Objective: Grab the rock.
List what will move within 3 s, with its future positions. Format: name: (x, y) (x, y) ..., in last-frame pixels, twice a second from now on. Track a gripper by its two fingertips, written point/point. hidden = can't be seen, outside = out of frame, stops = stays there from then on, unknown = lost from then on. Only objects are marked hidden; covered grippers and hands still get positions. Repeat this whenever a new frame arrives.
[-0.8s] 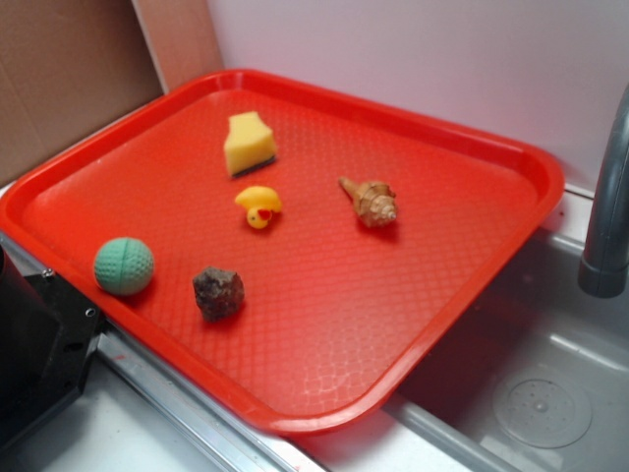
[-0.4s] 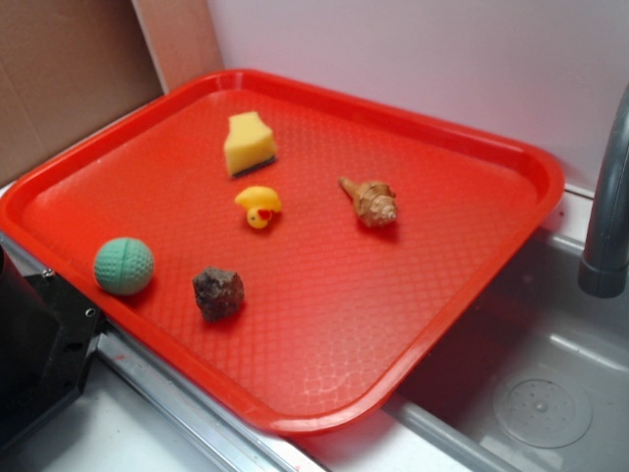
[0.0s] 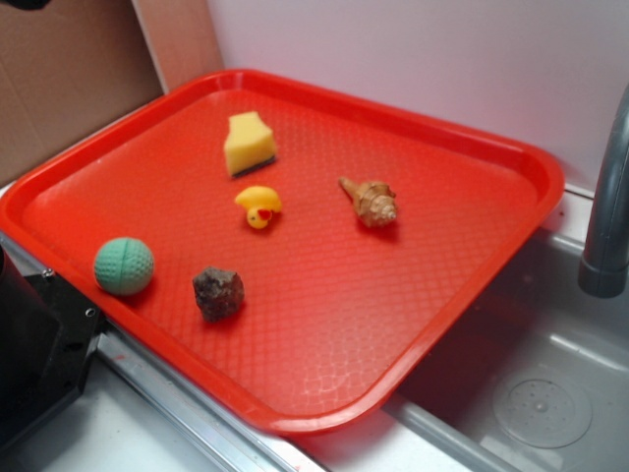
dark rough rock: (218, 293) (218, 293) (218, 293) (218, 293) (218, 293) (221, 296) (208, 241)
black robot gripper: outside outside (102, 161)/(159, 192) (152, 236)/(208, 278) (186, 283)/(239, 333) (198, 293)/(247, 337) (188, 244)/(237, 274)

